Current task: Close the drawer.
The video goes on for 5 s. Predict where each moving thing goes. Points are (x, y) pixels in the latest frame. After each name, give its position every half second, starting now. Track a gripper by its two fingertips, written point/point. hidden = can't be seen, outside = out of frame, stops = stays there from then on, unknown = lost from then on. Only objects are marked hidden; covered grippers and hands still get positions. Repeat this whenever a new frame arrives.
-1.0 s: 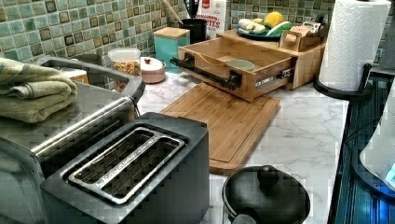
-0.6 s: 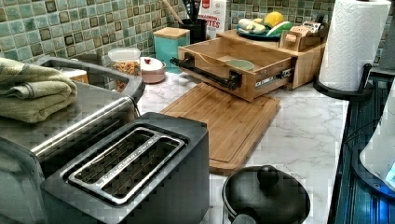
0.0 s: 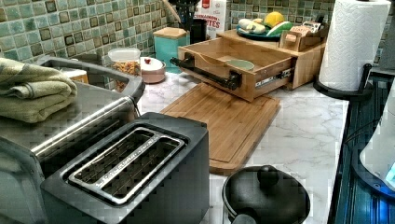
wooden drawer with black handle: (235, 67) (235, 67) (235, 67) (235, 67) (235, 67) (235, 67) (235, 67) (237, 66) (243, 64) (256, 60) (270, 56)
light green bowl: (239, 68) (239, 68) (239, 68) (239, 68) (239, 68) (239, 68) (240, 68) (242, 67) (248, 65) hidden hidden
black robot gripper: (186, 31)/(189, 31) (188, 51)/(191, 51) (178, 64)/(181, 65) (175, 64)/(178, 64) (176, 72)/(179, 73) (187, 85)/(190, 86) (197, 85)/(200, 86) (197, 81)/(200, 81) (203, 77)/(207, 78) (219, 71)/(222, 71) (238, 64)/(241, 65)

